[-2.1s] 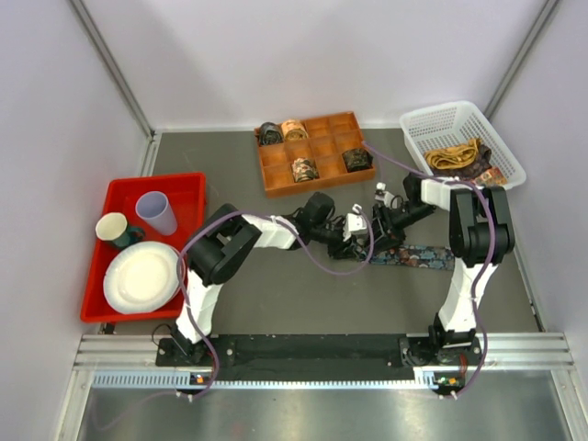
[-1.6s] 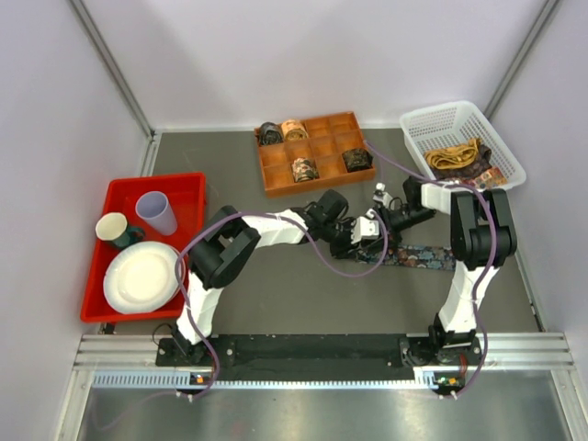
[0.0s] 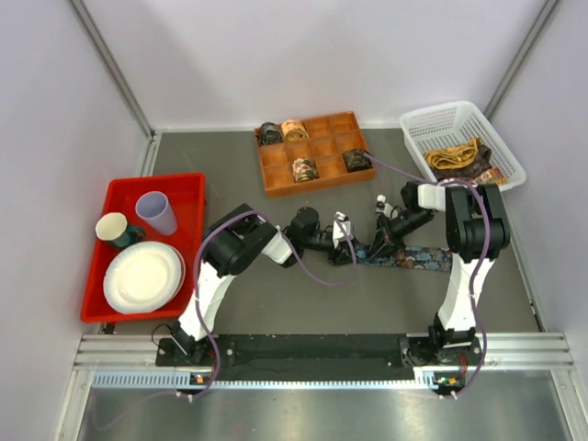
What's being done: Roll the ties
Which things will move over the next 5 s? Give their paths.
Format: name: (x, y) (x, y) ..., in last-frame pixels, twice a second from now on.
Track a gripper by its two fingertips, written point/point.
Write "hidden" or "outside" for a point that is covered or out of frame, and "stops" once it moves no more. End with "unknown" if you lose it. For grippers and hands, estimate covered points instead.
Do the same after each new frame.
robot's left gripper: (364, 249)/(364, 261) (360, 249)/(360, 259) (360, 251)/(362, 260) (360, 243)/(360, 269) (365, 247)/(364, 262) (358, 248)/(358, 259) (348, 250)/(349, 260) (346, 250)/(348, 261) (346, 250)/(348, 261) (342, 245)/(344, 264) (355, 247)/(356, 263)
robot's right gripper: (368, 260)/(368, 260) (369, 248)/(376, 253) (364, 249)/(367, 251) (366, 251)/(366, 251) (367, 251)/(367, 251) (363, 246)/(369, 250) (349, 248)/(354, 253) (353, 249)/(359, 255) (353, 254)/(355, 256) (355, 256)/(355, 256) (358, 256)/(358, 256)

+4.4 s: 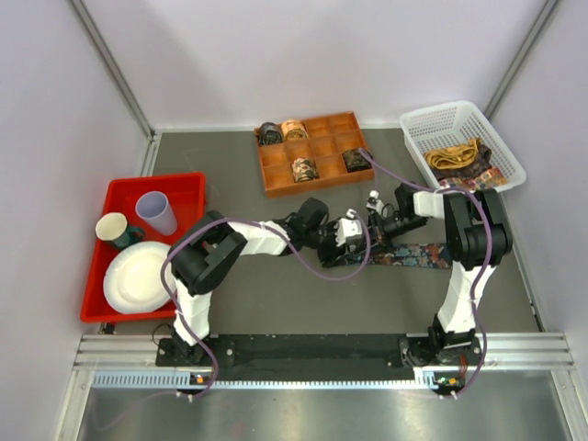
robot's left gripper: (344, 247)/(346, 264) (353, 244)/(354, 264) (356, 248)/(357, 259) (355, 247)/(356, 258) (353, 244)/(354, 261) (358, 242)/(358, 263) (361, 248)/(361, 258) (359, 248)/(359, 258) (358, 248)/(358, 258) stops
robot's right gripper: (355, 256)/(355, 256) (358, 256)/(358, 256) (359, 253)/(362, 256) (361, 245)/(367, 250) (362, 249)/(362, 249) (362, 250)/(362, 250) (363, 247)/(366, 250) (368, 245)/(374, 251) (389, 255)/(391, 256) (405, 267)/(407, 267) (404, 265)/(408, 264)

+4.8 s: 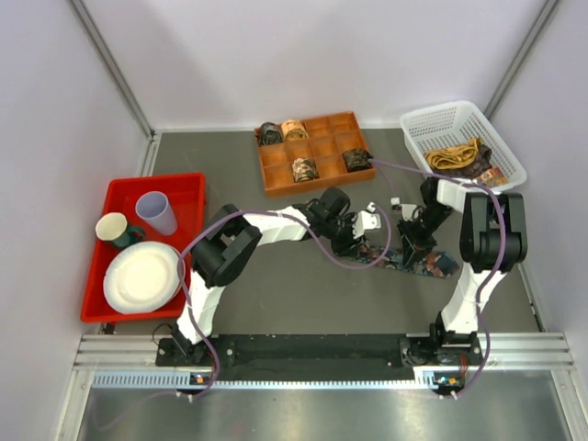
robot's left gripper: (355, 246)/(356, 255) (351, 243)/(352, 252) (349, 241)/(351, 251) (346, 246)/(347, 256) (344, 247)/(345, 257) (349, 250)/(349, 260) (350, 250)/(351, 260) (350, 251)/(351, 261) (342, 237)/(344, 262) (328, 215)/(330, 240) (344, 236)/(345, 261)
robot's right gripper: (405, 266)/(407, 266) (414, 257)/(418, 256) (422, 268)/(424, 268) (424, 267)/(425, 267) (424, 265)/(425, 265) (398, 231)/(406, 233) (359, 244)/(365, 248) (357, 250)/(357, 250) (358, 251)/(358, 251) (359, 252)/(359, 252) (363, 253)/(363, 253)

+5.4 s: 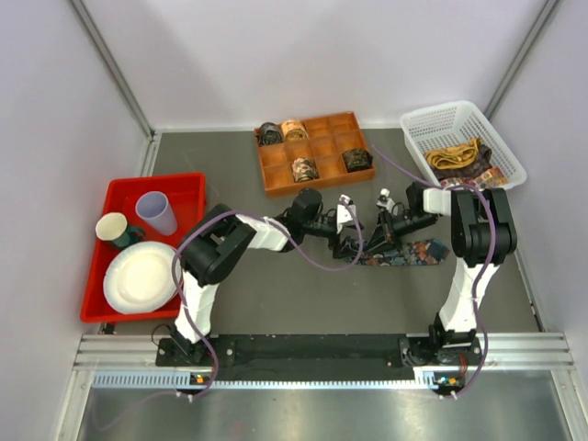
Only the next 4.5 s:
robot's left gripper: (364, 229)/(365, 253) (357, 238)/(359, 260) (362, 246)/(363, 262) (360, 250)/(360, 263) (353, 254)/(355, 266) (346, 257)/(348, 269) (347, 258)/(349, 270) (344, 253)/(348, 279) (353, 250)/(356, 277) (361, 256)/(361, 266)
robot's right gripper: (364, 253)/(364, 253) (365, 255)/(365, 255) (365, 256)/(365, 256) (365, 257)/(365, 257) (369, 255)/(371, 257) (364, 256)/(370, 261) (353, 259)/(357, 262) (356, 262)/(356, 262) (361, 264)/(361, 264) (362, 263)/(362, 263)

